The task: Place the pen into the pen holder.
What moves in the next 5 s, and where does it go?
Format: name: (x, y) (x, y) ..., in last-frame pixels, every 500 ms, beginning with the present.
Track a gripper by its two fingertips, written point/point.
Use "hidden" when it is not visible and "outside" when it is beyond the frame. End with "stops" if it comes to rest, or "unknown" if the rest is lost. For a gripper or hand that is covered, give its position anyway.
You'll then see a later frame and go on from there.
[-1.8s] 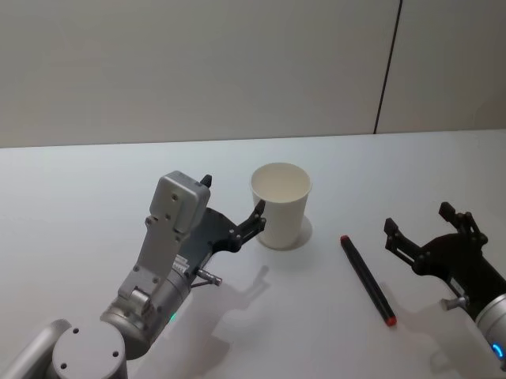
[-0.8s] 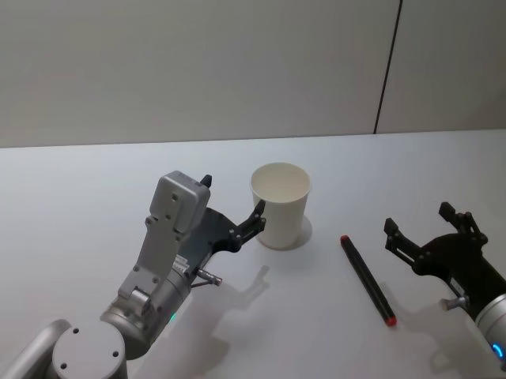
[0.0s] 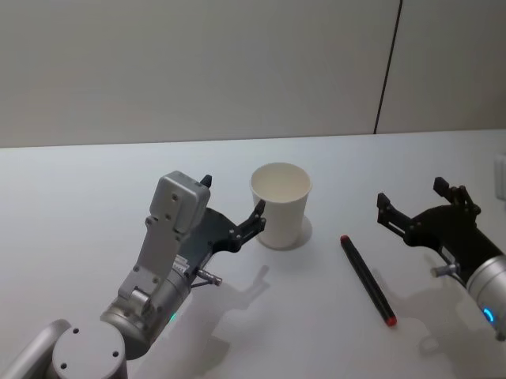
black marker with red ends: (368, 280) (368, 280) (368, 280) (368, 280) (368, 280) (368, 280) (368, 280) (367, 278) (366, 275) (366, 249) (363, 218)
robot's right gripper: (382, 200)/(436, 183) (381, 204)/(434, 191) (363, 226)/(413, 215) (342, 242)/(390, 231) (336, 246)/(383, 237) (335, 245)/(379, 237) (339, 245)/(362, 241) (346, 247)/(354, 246) (345, 239)/(353, 237) (345, 210)/(354, 207) (341, 178)/(350, 175)

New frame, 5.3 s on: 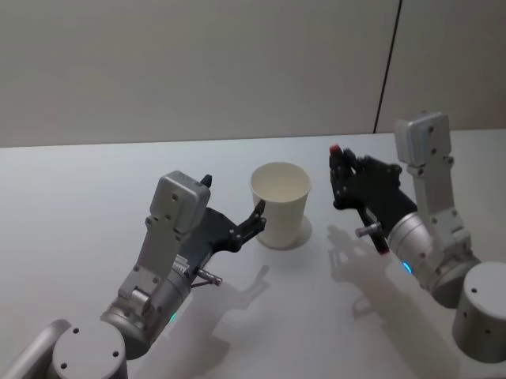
black marker with red ends: (360, 201) (345, 164) (325, 143) (304, 127) (283, 128) (263, 144) (270, 178) (268, 201) stops
robot's right gripper: (335, 159)/(344, 155) (318, 122)/(327, 117) (294, 90)/(303, 83) (275, 82)/(283, 74) (254, 94)/(261, 86) (237, 104)/(245, 96) (223, 113)/(248, 87) (219, 117)/(256, 78) (233, 109)/(274, 71) (267, 100)/(315, 66) (322, 114)/(377, 88)

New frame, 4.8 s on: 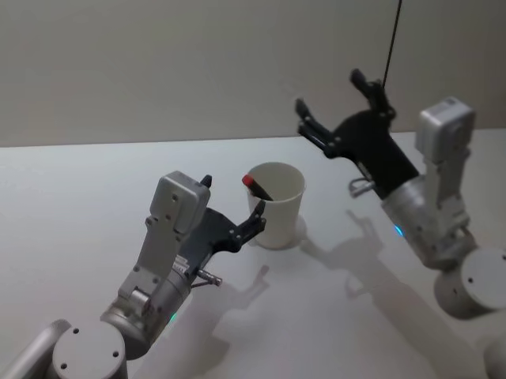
robot's left gripper: (211, 179)/(261, 204) (211, 179)/(261, 204) (211, 179)/(261, 204) (208, 181)/(258, 206) (183, 188)/(231, 212) (158, 205)/(205, 227) (154, 226)/(197, 250) (156, 248)/(197, 273) (157, 260)/(197, 286) (160, 268)/(190, 288) (164, 276)/(176, 284)
robot's right gripper: (302, 104)/(355, 76) (353, 134)/(412, 113) (377, 153)/(439, 135) (384, 159)/(446, 142) stops

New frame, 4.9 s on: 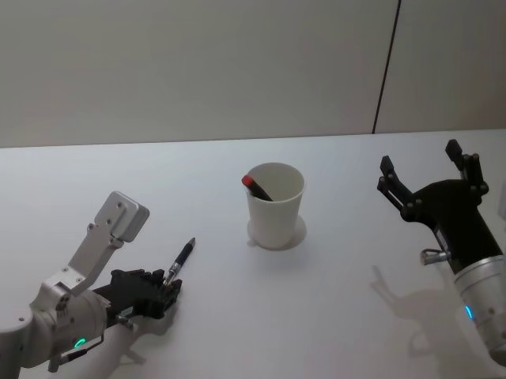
black and silver pen: (171, 276) (172, 276) (175, 262) (178, 219) (183, 168) (202, 138) (236, 141) (263, 163) (272, 176) (275, 181) (276, 182)
robot's left gripper: (163, 275)/(179, 285) (164, 279)/(171, 283) (166, 264)/(173, 268) (170, 220)/(177, 224) (174, 171)/(182, 175) (193, 142)/(201, 146) (229, 147)/(236, 153) (257, 171)/(263, 179) (265, 181)/(270, 190) (267, 185)/(272, 194) (268, 186)/(273, 195)
robot's right gripper: (386, 161)/(449, 145) (386, 161)/(449, 145) (386, 161)/(449, 145) (386, 161)/(449, 145) (386, 161)/(449, 145) (386, 161)/(449, 145) (386, 161)/(449, 145) (386, 161)/(449, 145) (386, 162)/(448, 145) (370, 166)/(431, 146) (343, 175)/(398, 149)

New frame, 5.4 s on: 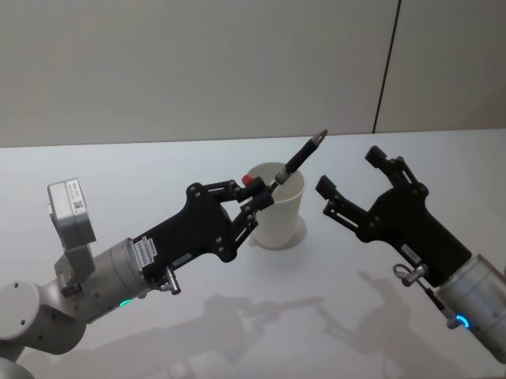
black and silver pen: (276, 182) (276, 182) (276, 182) (276, 182) (275, 182) (273, 181) (272, 180) (274, 179) (282, 177) (301, 171) (327, 157)
robot's left gripper: (268, 186)/(273, 195) (268, 186)/(273, 195) (268, 186)/(273, 195) (268, 186)/(273, 195) (268, 186)/(273, 195) (268, 186)/(273, 195) (268, 183)/(275, 197) (263, 171)/(285, 208) (258, 164)/(288, 217) stops
robot's right gripper: (321, 182)/(369, 153) (304, 176)/(343, 148) (298, 160)/(328, 139) (281, 157)/(301, 144) (262, 165)/(270, 160) (257, 169)/(261, 166) (255, 169)/(259, 166) (254, 168)/(259, 165) (261, 165)/(265, 162) (283, 162)/(288, 159) (312, 154)/(318, 151)

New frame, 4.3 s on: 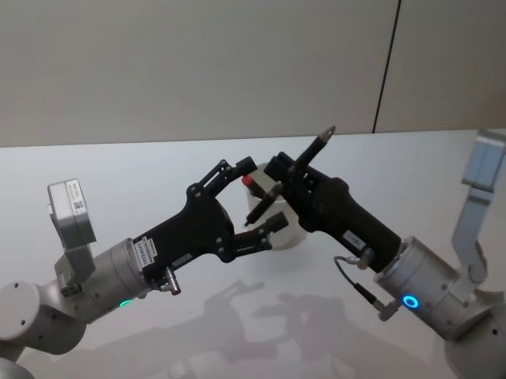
black and silver pen: (290, 176) (316, 162) (343, 149) (335, 132) (314, 127) (304, 126) (301, 129) (298, 141) (294, 169) (289, 197) (289, 197)
robot's right gripper: (272, 163)/(276, 160) (300, 159)/(305, 156) (327, 141)/(333, 137) (319, 120)/(326, 116) (295, 117)/(302, 112) (287, 118)/(294, 113) (286, 118)/(293, 113) (283, 126)/(295, 118) (272, 134)/(307, 113) (269, 136)/(316, 108) (270, 134)/(317, 106)

